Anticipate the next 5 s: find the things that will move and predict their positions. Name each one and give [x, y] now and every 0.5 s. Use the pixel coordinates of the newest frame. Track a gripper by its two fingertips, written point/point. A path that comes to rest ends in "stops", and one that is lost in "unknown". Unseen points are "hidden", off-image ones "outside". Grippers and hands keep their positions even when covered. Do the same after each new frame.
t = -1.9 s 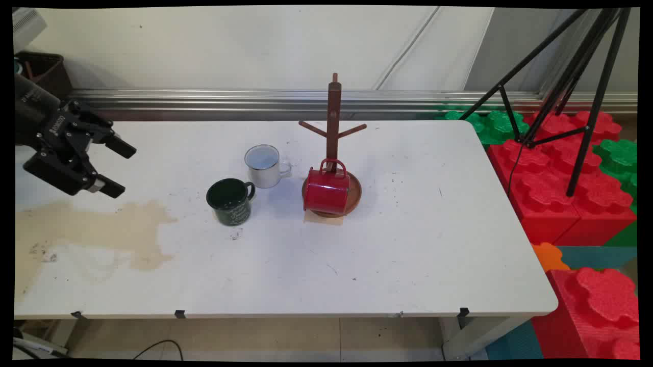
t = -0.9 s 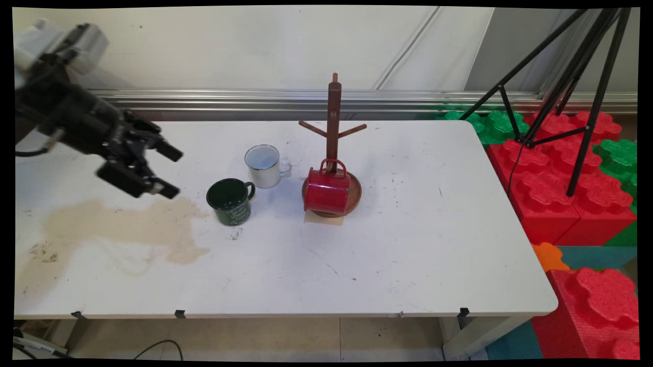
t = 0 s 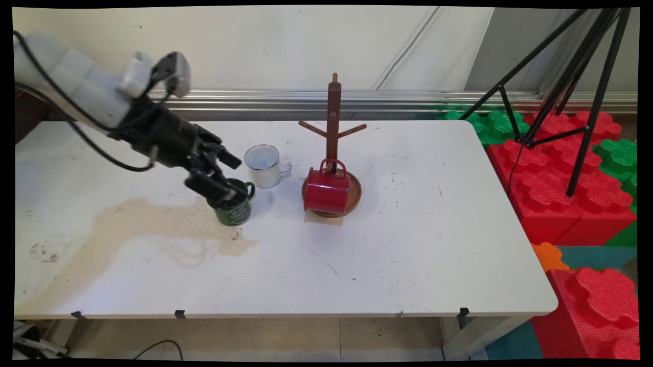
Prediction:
robot gripper: [244, 198]/[239, 165] [277, 206]/[266, 176] [299, 210]/[285, 182] [315, 213]/[300, 185] [321, 211]/[309, 190] [327, 209]/[318, 195] [332, 208]/[326, 200] stops

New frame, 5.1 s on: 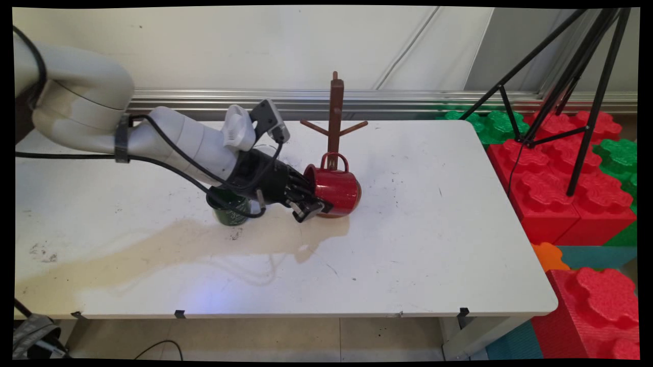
red mug: [332, 190] [321, 191] [301, 196] [277, 199] [255, 204] [233, 211] [200, 221] [169, 219] [154, 214] stops
robot gripper: [331, 208]/[325, 200] [320, 213]/[315, 204] [297, 219]/[294, 211] [269, 223]/[267, 214] [242, 226]/[242, 217] [218, 232]/[220, 223] [184, 242]/[186, 233] [152, 238]/[156, 230] [137, 232]/[141, 224] stops

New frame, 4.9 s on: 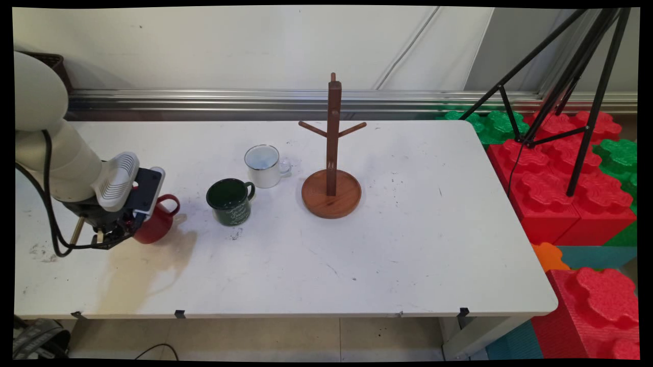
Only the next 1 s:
red mug: [150, 218] [160, 222] [170, 225]
robot gripper: [135, 232]/[139, 224] [146, 236]/[150, 228] [157, 240]/[161, 232]

